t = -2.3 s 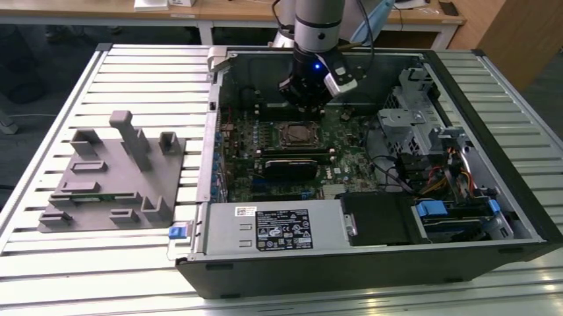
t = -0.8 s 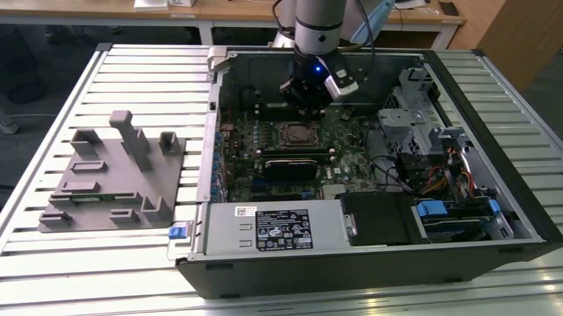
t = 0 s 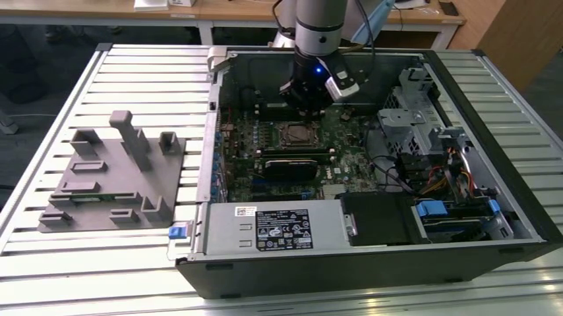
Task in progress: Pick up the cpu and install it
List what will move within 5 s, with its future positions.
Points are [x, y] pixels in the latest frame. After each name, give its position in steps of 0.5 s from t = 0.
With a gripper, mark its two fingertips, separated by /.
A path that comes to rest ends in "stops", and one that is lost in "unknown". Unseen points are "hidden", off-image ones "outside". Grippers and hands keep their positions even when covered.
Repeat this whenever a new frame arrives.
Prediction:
gripper: [307, 123]/[307, 123] [308, 117]/[308, 117] [309, 114]/[309, 114] [309, 117]/[309, 117] [309, 120]/[308, 120] [309, 123]/[309, 123] [310, 127]/[309, 127] [310, 131]/[310, 132] [309, 134]/[309, 134] [309, 139]/[308, 139] [305, 142]/[305, 142]

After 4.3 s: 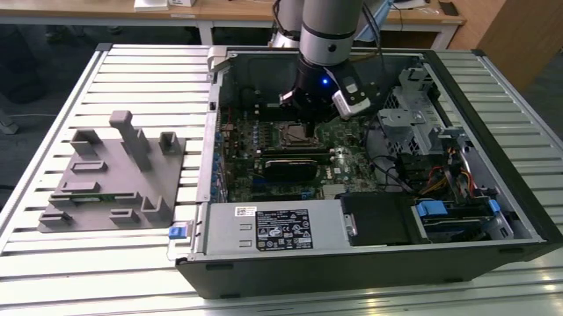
gripper: [309, 137]/[308, 137] [308, 140]/[307, 140] [299, 142]/[299, 142] [297, 145]/[296, 145] [296, 147]/[296, 147] [295, 148]/[295, 148] [294, 146]/[294, 146] [292, 147]/[292, 147] [291, 149]/[291, 149] [288, 149]/[288, 149] [285, 147]/[284, 147]

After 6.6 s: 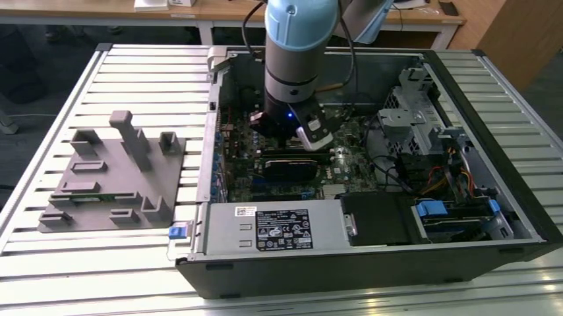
gripper: [282, 145]/[282, 145] [282, 145]/[282, 145] [282, 144]/[281, 144] [282, 140]/[282, 140] [282, 136]/[282, 136] [283, 132]/[282, 132] [287, 131]/[287, 131] [296, 130]/[295, 130] [299, 131]/[299, 131] [300, 134]/[300, 134] [300, 136]/[300, 136]

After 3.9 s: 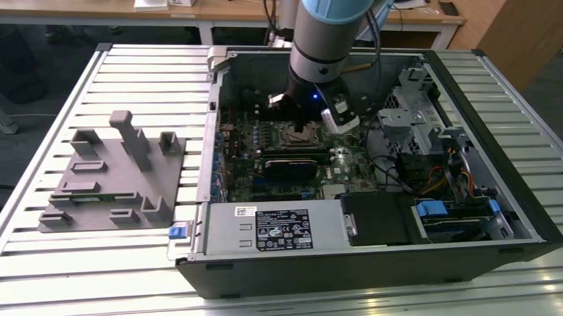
gripper: [299, 131]/[298, 131] [300, 133]/[299, 133] [300, 136]/[300, 136] [297, 137]/[297, 137] [292, 139]/[292, 139] [292, 142]/[291, 142] [291, 146]/[291, 146] [289, 147]/[288, 147] [287, 149]/[287, 149] [283, 151]/[283, 151] [282, 152]/[281, 152]

